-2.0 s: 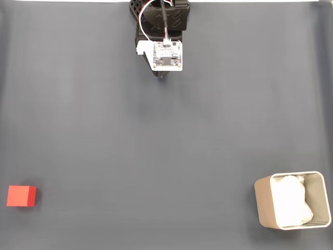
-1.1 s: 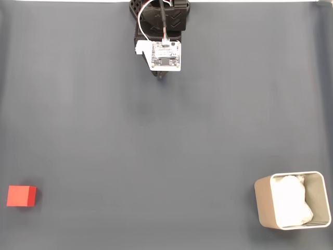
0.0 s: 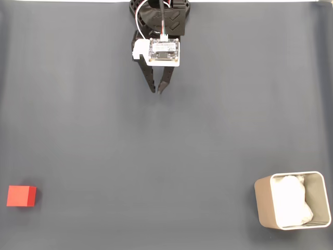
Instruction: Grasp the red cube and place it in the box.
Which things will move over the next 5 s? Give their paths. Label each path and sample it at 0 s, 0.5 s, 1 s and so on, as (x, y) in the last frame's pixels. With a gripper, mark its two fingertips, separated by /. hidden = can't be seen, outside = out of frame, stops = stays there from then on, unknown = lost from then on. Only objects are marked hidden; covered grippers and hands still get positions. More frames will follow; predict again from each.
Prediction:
black robot gripper: (154, 92)/(160, 93) (156, 98)/(162, 99) (151, 104)/(158, 105) (134, 110)/(142, 112) (89, 124)/(96, 127) (42, 140)/(48, 145) (12, 157)/(18, 164) (3, 170)/(15, 186) (0, 176)/(18, 195) (0, 176)/(26, 196) (0, 181)/(39, 205)

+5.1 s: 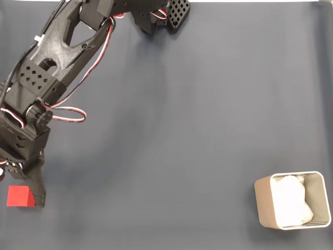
red cube: (21, 196) (21, 196) (21, 196) (21, 196) (21, 196) (21, 196) (22, 196) (23, 198) (24, 200) stops
black robot gripper: (0, 182)/(42, 207) (1, 189)/(45, 216) (2, 191)/(45, 219) (1, 190)/(42, 218) (1, 188)/(41, 216) (4, 189)/(48, 214) (7, 191)/(52, 215) (9, 194)/(54, 216) (10, 196)/(56, 218) (11, 198)/(57, 219) (10, 198)/(54, 221)

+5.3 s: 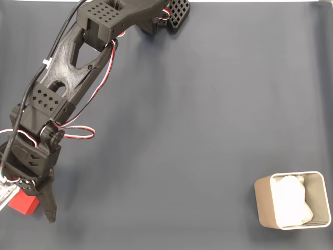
red cube: (24, 202) (25, 202) (25, 202) (33, 199) (42, 197) (52, 194) (126, 193) (200, 193) (270, 197) (309, 196) (315, 195)
black robot gripper: (9, 198)/(52, 222) (11, 199)/(55, 221) (11, 199)/(51, 219) (20, 198)/(54, 214) (31, 196)/(61, 209) (42, 194)/(67, 204) (114, 197)/(142, 201) (187, 201)/(216, 198) (258, 207)/(285, 194) (297, 207)/(322, 191) (303, 206)/(328, 189)

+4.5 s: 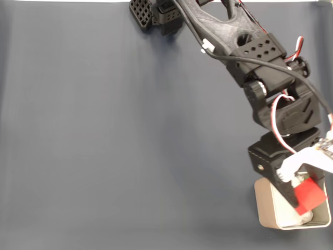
red cube: (309, 196) (315, 195) (312, 195) (310, 196) (308, 196) (293, 197) (284, 197) stops
black robot gripper: (297, 207)/(322, 191) (303, 206)/(328, 189) (300, 206)/(325, 189) (298, 206)/(323, 190) (296, 207)/(321, 190) (302, 213)/(327, 186) (301, 216)/(331, 183) (298, 215)/(330, 184) (290, 212)/(318, 189) (263, 212)/(272, 210) (185, 183)/(193, 183)

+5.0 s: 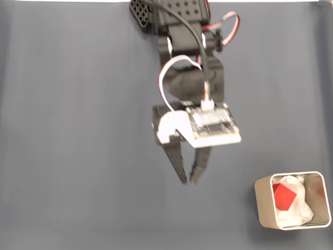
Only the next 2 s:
black robot gripper: (185, 183)/(193, 183) (162, 132)/(169, 132) (160, 110)/(166, 110) (158, 100)/(165, 101) (157, 87)/(163, 88)

